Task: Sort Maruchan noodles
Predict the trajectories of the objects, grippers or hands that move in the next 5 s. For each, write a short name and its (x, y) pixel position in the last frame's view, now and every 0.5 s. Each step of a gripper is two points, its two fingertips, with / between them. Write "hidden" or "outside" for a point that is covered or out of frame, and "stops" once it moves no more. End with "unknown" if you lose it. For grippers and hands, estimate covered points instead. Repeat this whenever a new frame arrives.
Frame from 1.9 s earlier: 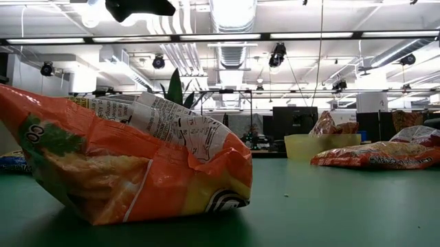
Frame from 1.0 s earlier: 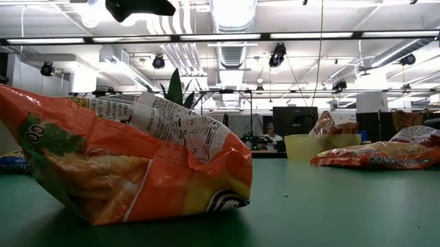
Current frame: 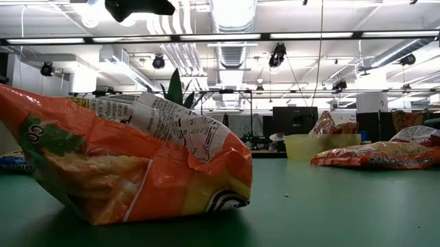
orange Maruchan ramen packet: (377, 156) (377, 156) (377, 156) (377, 156) (377, 156) (377, 156) (377, 156) (377, 156) (377, 156) (372, 154) (363, 152)
robot's left gripper: (173, 11)/(173, 11) (172, 11)/(172, 11) (172, 11)/(172, 11) (172, 11)/(172, 11) (172, 10)/(172, 10) (173, 8)/(173, 8) (173, 8)/(173, 8) (173, 12)/(173, 12) (185, 24)/(185, 24) (201, 37)/(201, 37) (200, 39)/(200, 39)
robot's right gripper: outside outside outside outside outside outside outside (389, 98)/(389, 98) (387, 140)/(387, 139) (304, 99)/(304, 99) (362, 149)/(363, 149)

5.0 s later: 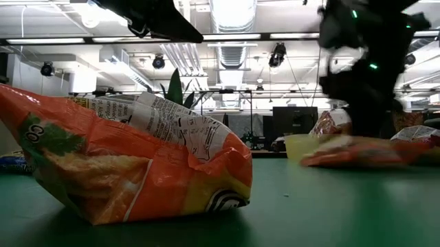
robot's left gripper: (200, 39)/(200, 39) (188, 65)/(188, 65) (129, 159)/(129, 159) (159, 130)/(159, 130) (160, 141)/(160, 141) (166, 150)/(166, 150) (161, 159)/(161, 159) (162, 159)/(162, 159) (162, 159)/(162, 159) (162, 144)/(162, 144) (151, 99)/(151, 98)
robot's right gripper: (362, 149)/(363, 149) (253, 75)/(254, 76) (263, 136)/(263, 136) (243, 133)/(247, 137) (233, 123)/(249, 136) (228, 133)/(246, 151) (205, 139)/(221, 162) (197, 134)/(210, 160) (193, 147)/(204, 168) (196, 144)/(199, 150) (192, 130)/(193, 131)

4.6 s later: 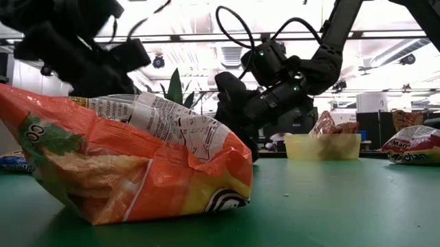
orange Maruchan ramen packet: hidden hidden hidden (180, 131) (179, 130) (179, 129) (173, 102) (159, 47) (88, 62) (47, 69) (44, 76)
robot's left gripper: (159, 133)/(159, 133) (151, 98)/(151, 96) (144, 117)/(151, 97) (157, 126)/(161, 103) (169, 139)/(170, 118) (172, 130)/(172, 125) (175, 93)/(174, 88) (160, 37)/(159, 32) (103, 48)/(105, 47) (71, 71)/(71, 71) (60, 75)/(61, 75)
robot's right gripper: (197, 142)/(199, 147) (191, 126)/(191, 127) (186, 115)/(186, 115) (182, 104)/(182, 104) (182, 104)/(182, 104) (182, 103)/(182, 104) (201, 65)/(202, 74) (225, 39)/(227, 46) (227, 45)/(230, 51) (230, 51)/(232, 57) (230, 51)/(232, 57)

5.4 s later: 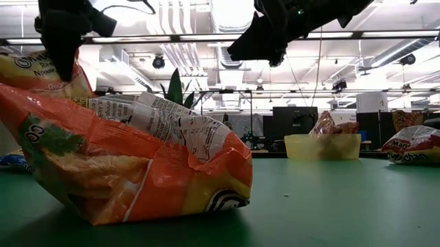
orange Maruchan ramen packet: (43, 81) (37, 100) (41, 119) hidden hidden hidden hidden hidden hidden hidden hidden
robot's left gripper: (66, 80)/(67, 80) (60, 102)/(60, 103) (64, 120)/(64, 121) (78, 122)/(79, 123) (87, 120)/(93, 122) (80, 121)/(88, 123) (84, 132)/(88, 134) (92, 129)/(100, 132) (56, 103)/(62, 107) (52, 99)/(59, 105) (98, 83)/(91, 77)
robot's right gripper: (230, 51)/(232, 57) (230, 51)/(232, 57) (230, 51)/(232, 57) (230, 51)/(232, 57) (230, 51)/(232, 57) (230, 51)/(232, 57) (230, 51)/(232, 57) (230, 52)/(232, 58) (231, 54)/(234, 60) (232, 56)/(235, 62) (243, 66)/(244, 74)

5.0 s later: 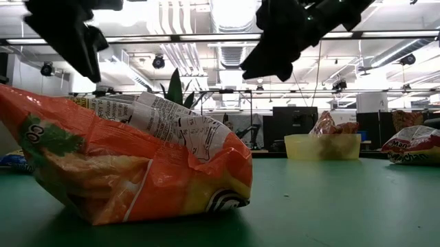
robot's left gripper: (98, 83)/(91, 77) (102, 110)/(97, 112) (144, 148)/(141, 152) (160, 103)/(156, 105) (91, 150)/(84, 152) (132, 144)/(129, 146) (110, 141)/(106, 144) (106, 156)/(103, 158) (109, 156)/(105, 159) (113, 153)/(110, 156) (127, 128)/(123, 130)
robot's right gripper: (243, 66)/(244, 74) (258, 82)/(258, 90) (263, 89)/(263, 96) (273, 100)/(276, 109) (222, 106)/(234, 129) (185, 112)/(201, 141) (184, 118)/(201, 144) (167, 142)/(185, 165) (133, 134)/(151, 161) (137, 139)/(145, 151) (159, 135)/(160, 135)

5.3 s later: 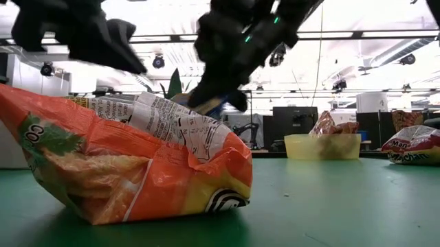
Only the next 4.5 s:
blue Maruchan ramen packet: (191, 112) (286, 38) hidden hidden hidden hidden hidden hidden hidden hidden
robot's left gripper: (145, 73)/(140, 74) outside outside outside outside outside stops
robot's right gripper: (189, 104)/(190, 105) (268, 26)/(268, 27) outside outside outside outside outside outside outside outside

